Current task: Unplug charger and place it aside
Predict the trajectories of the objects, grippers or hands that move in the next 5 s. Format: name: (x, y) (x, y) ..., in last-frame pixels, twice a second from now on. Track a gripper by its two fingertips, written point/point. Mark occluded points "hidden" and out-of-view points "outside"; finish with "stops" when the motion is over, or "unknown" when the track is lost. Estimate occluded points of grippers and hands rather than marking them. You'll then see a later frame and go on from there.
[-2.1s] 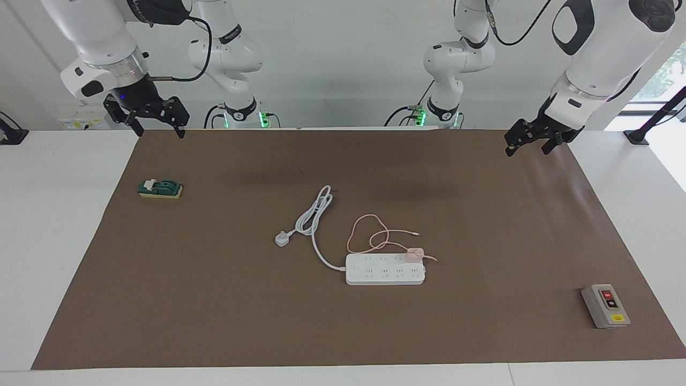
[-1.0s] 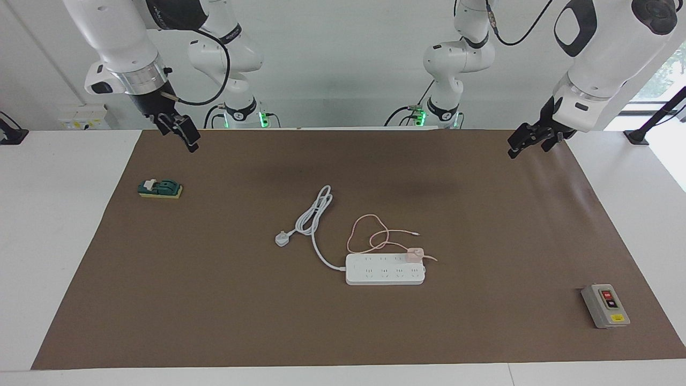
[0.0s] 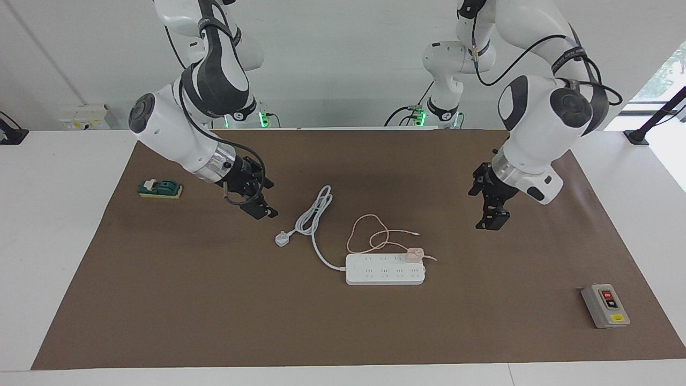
robot's left gripper: (481, 227)/(473, 196) (447, 258)/(433, 229) (434, 268)/(419, 239) (426, 273)/(412, 245) (419, 272)/(406, 245) (421, 272)/(408, 245) (421, 273)/(408, 246) (421, 273)/(408, 246) (419, 271)/(409, 249) (414, 264)/(409, 254) (414, 264)/(409, 254)
robot's right gripper: (271, 188)/(274, 214) (301, 216)/(302, 245) (337, 231)/(338, 260) (342, 243)/(342, 271) (355, 244)/(356, 272) (356, 249)/(358, 277) (357, 253)/(358, 281) stops

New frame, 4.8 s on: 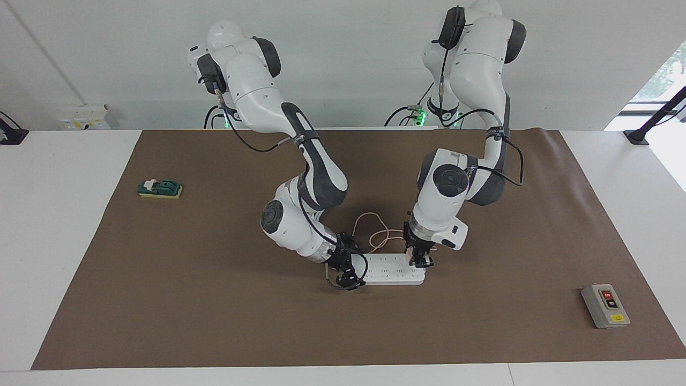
robot's left gripper: (414, 264)/(409, 254) (415, 263)/(411, 253) (430, 252)/(426, 243) (435, 241)/(435, 240) (433, 240)/(433, 240) (429, 230)/(430, 230) (432, 243)/(430, 232) (434, 264)/(422, 236) (422, 268)/(411, 241) (416, 262)/(412, 251) (416, 261)/(413, 251)

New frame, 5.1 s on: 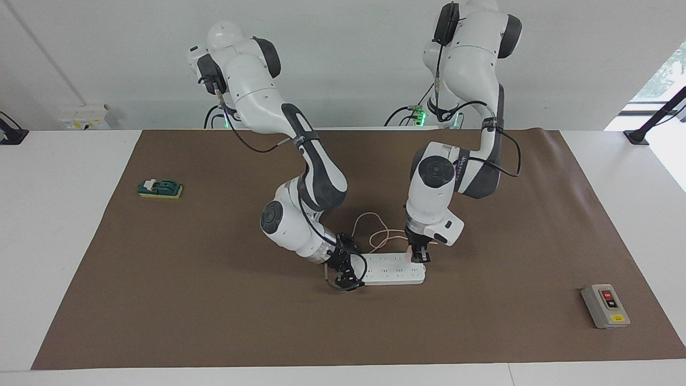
pink charger with cable: (414, 254) (416, 253) (437, 240) (484, 218) (535, 196) (507, 210) (502, 227) stops
robot's left gripper: (416, 261)/(413, 251) (416, 260)/(413, 251) (440, 248)/(437, 238) (486, 226)/(485, 216) (535, 203)/(538, 194) (514, 210)/(519, 202) (515, 209)/(535, 194) (513, 177)/(540, 166) (508, 173)/(537, 163) (512, 170)/(542, 162) (516, 167)/(549, 162)
robot's right gripper: (359, 257)/(361, 284) (359, 257)/(361, 284) (359, 257)/(361, 284) (359, 256)/(361, 284) (348, 253)/(349, 282) (321, 242)/(324, 272) (267, 210)/(283, 234) (215, 167)/(247, 179) (173, 153)/(210, 157) (167, 144)/(204, 147) (149, 145)/(186, 148)

